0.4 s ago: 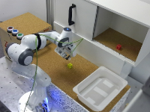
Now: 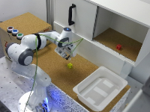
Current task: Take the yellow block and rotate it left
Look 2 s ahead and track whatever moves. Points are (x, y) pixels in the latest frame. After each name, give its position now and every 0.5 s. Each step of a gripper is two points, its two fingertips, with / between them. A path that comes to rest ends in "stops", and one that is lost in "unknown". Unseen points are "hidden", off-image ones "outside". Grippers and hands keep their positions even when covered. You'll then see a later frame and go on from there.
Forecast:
gripper: (70, 57)/(64, 52) (70, 57)/(65, 52) (73, 61)/(67, 56) (74, 65)/(68, 61) (73, 64)/(67, 60)

